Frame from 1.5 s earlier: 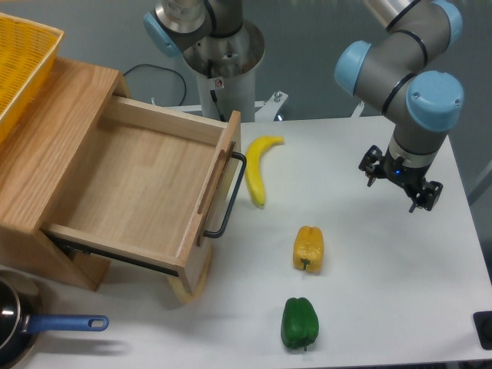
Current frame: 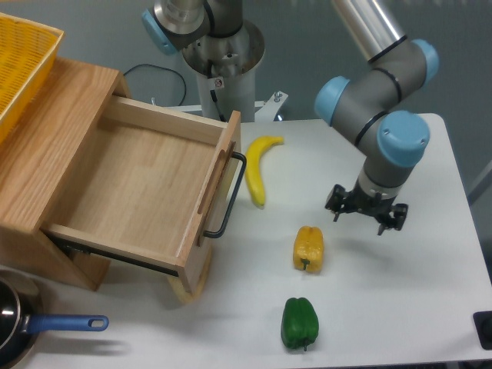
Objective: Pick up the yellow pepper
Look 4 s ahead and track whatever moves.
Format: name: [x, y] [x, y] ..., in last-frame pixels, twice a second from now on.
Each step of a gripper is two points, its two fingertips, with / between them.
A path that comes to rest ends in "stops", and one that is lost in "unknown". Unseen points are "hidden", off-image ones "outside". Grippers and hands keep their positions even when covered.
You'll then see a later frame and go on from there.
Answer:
yellow bell pepper: [308, 248] [308, 248] [308, 248] [308, 248] [313, 251] [317, 254] [343, 248] [369, 224] [398, 199]
gripper: [375, 234]/[334, 223] [343, 234]/[304, 223] [330, 240]/[291, 229] [327, 247]/[289, 236] [325, 258]/[294, 250] [320, 258]/[307, 255] [346, 252]/[332, 250] [373, 228]/[359, 224] [404, 201]/[390, 195]

